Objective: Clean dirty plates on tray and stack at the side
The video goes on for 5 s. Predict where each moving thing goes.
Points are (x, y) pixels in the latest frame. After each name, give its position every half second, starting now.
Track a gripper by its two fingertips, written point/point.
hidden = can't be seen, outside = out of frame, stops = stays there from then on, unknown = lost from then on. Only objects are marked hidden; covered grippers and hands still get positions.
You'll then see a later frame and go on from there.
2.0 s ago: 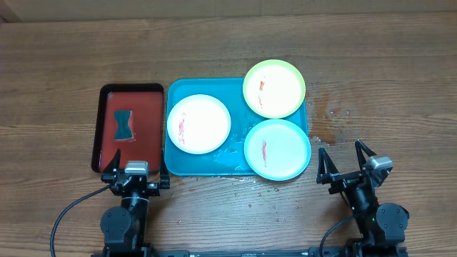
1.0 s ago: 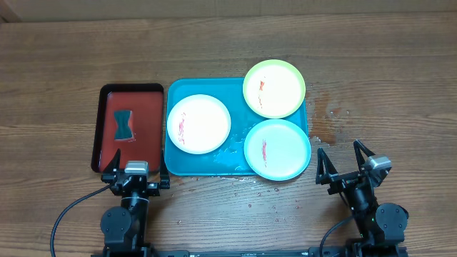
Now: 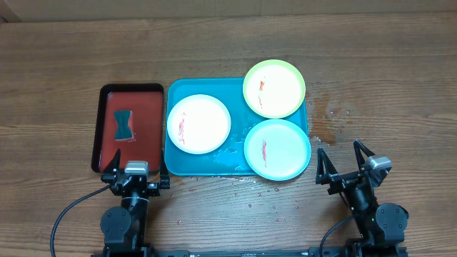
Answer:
robot's left gripper: (121, 150)/(161, 152) (121, 150)/(161, 152) (121, 150)/(161, 152) (121, 150)/(161, 151) (121, 150)/(161, 152) (121, 150)/(161, 151) (126, 151)/(165, 153) (122, 136)/(164, 141) (124, 109)/(166, 116) (126, 105)/(167, 112) (129, 105)/(169, 113)

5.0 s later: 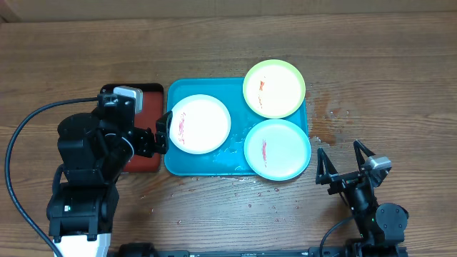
robot's left gripper: (129, 105)/(169, 113) (133, 106)/(171, 111) (122, 96)/(163, 99) (121, 94)/(163, 96) (118, 85)/(159, 84) (117, 87)/(159, 86) (116, 85)/(158, 83) (110, 83)/(153, 80) (107, 85)/(150, 80) (96, 90)/(136, 79) (96, 93)/(131, 83)
robot's right gripper: (320, 149)/(355, 141) (320, 149)/(355, 141) (320, 149)/(355, 141) (320, 149)/(355, 141) (318, 150)/(353, 140) (321, 150)/(359, 139) (322, 130)/(361, 121) (315, 96)/(352, 95) (291, 79)/(314, 80) (242, 103)/(262, 104) (233, 117)/(247, 118)

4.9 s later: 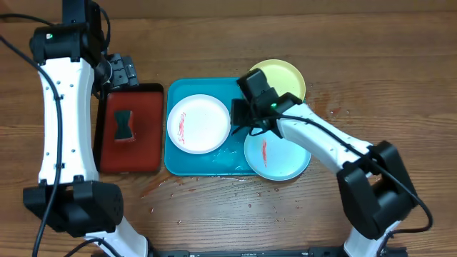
green and pink sponge: (124, 125) (124, 125) (124, 125) (124, 125) (124, 125) (124, 125) (124, 126) (139, 103) (163, 106) (180, 123) (188, 129)
robot's left gripper: (95, 94)/(131, 83) (93, 92)/(126, 83) (88, 110)/(116, 102) (108, 116)/(125, 112) (116, 122)/(127, 120) (122, 125)/(130, 124) (126, 126)/(127, 126) (128, 97)/(129, 97) (173, 100)/(173, 100) (182, 120)/(182, 120) (184, 125)/(184, 125)
robot's right gripper: (235, 116)/(249, 116) (234, 124)/(241, 124) (236, 124)/(236, 124) stops

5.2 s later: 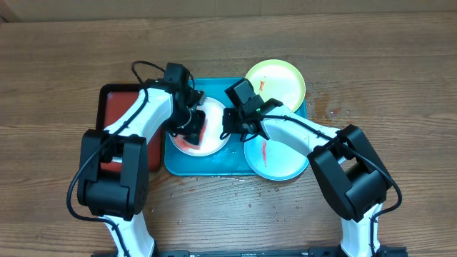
white plate: (200, 126) (199, 124) (199, 126) (199, 127) (200, 125) (202, 117) (208, 104) (214, 88) (216, 79) (218, 75) (204, 93)
green and pink sponge: (193, 130) (191, 124) (192, 122) (193, 120) (173, 93) (152, 89) stops
robot's left gripper: (198, 133)/(198, 133) (192, 120)/(192, 120) (177, 131)/(177, 131) (197, 119)/(197, 119) (176, 77)/(176, 77) (150, 84)/(150, 84) stops
robot's right gripper: (235, 126)/(235, 126) (235, 126)/(235, 126) (234, 126)/(235, 126) (235, 126)/(235, 126) (235, 126)/(235, 126) (240, 114)/(240, 114) (241, 100)/(241, 100) (248, 88)/(248, 88) (244, 85)/(244, 85) (243, 85)/(243, 85) (237, 112)/(237, 112)

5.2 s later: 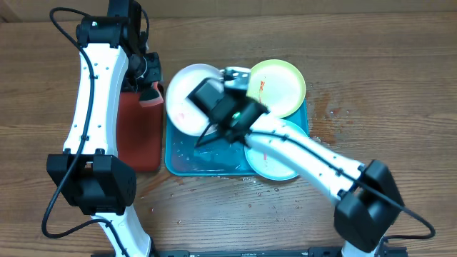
white plate: (199, 100) (207, 126) (206, 127) (206, 123) (205, 118) (207, 117) stops
green and pink sponge: (150, 91) (151, 91) (151, 91) (160, 94) (170, 97) (180, 102) (182, 99) (187, 104) (193, 111) (194, 119) (212, 99)
robot's left gripper: (150, 86)/(150, 86) (151, 86)/(151, 85) (151, 85)/(151, 85) (151, 83)/(151, 83) (169, 90)/(169, 90) (182, 98)/(182, 98) (182, 92)/(182, 92) (193, 112)/(193, 112) (194, 103)/(194, 103) (197, 116)/(197, 116) (215, 95)/(215, 95)
robot's right gripper: (237, 106)/(237, 106) (241, 130)/(247, 131) (232, 120)/(245, 120) (239, 121)/(249, 120) (243, 123)/(243, 123) (242, 124)/(249, 126) (246, 125)/(246, 125) stops

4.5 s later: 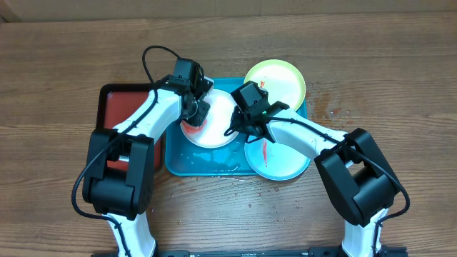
white plate: (210, 119) (210, 119) (211, 109) (213, 98) (219, 90) (215, 99) (273, 83) (338, 85) (354, 107) (345, 118) (343, 119)
green and pink sponge: (194, 119) (212, 99) (170, 85) (137, 74) (139, 80) (140, 81) (142, 81) stops
robot's left gripper: (197, 116)/(197, 116) (215, 95)/(215, 95) (159, 61)/(159, 61) (133, 69)/(133, 69) (138, 76)/(138, 76) (138, 77)/(139, 77) (140, 77)/(140, 77) (143, 77)/(144, 77) stops
robot's right gripper: (247, 125)/(247, 125) (247, 125)/(247, 125) (247, 121)/(247, 121) (244, 100)/(244, 100) (246, 100)/(246, 100) (245, 110)/(245, 110) (295, 88)/(295, 88) (393, 101)/(393, 102) (381, 134)/(381, 134) (371, 137)/(378, 143) (329, 137)/(336, 141)

